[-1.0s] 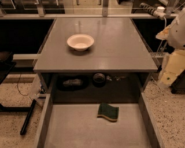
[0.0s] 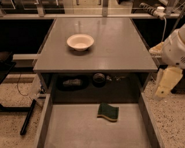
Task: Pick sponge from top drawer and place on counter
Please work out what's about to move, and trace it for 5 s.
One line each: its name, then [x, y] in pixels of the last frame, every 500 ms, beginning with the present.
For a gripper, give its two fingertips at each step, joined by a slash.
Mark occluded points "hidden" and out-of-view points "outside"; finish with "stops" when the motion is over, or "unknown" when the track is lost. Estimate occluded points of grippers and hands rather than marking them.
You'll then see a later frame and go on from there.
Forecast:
green and yellow sponge: [108, 112] [108, 112] [108, 112] [108, 112] [108, 112] [108, 112] [108, 112] [108, 112] [108, 112] [108, 111] [109, 108]
robot gripper: [150, 51]/[156, 99] [141, 73]/[146, 120] [134, 87]/[135, 129] [135, 84]/[134, 126] [130, 87]/[128, 127] [124, 91]/[121, 129] [121, 94]/[116, 130] [118, 96]/[112, 130] [115, 100]/[109, 127] [113, 103]/[109, 120] [113, 101]/[110, 117]

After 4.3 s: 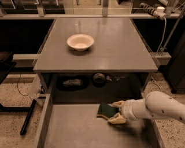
green and yellow sponge: [108, 112] [108, 109] [109, 107] [109, 100] [107, 87] [106, 75] [105, 61] [106, 49] [109, 47] [110, 47] [110, 49]
robot gripper: [112, 104]/[108, 121] [113, 102]/[110, 118] [114, 100]/[111, 115] [113, 93]/[111, 108] [112, 80]/[110, 96] [111, 66]/[109, 83] [111, 53]/[108, 69] [113, 43]/[108, 56] [116, 42]/[111, 54] [118, 43]/[112, 54] [119, 41]/[112, 55]

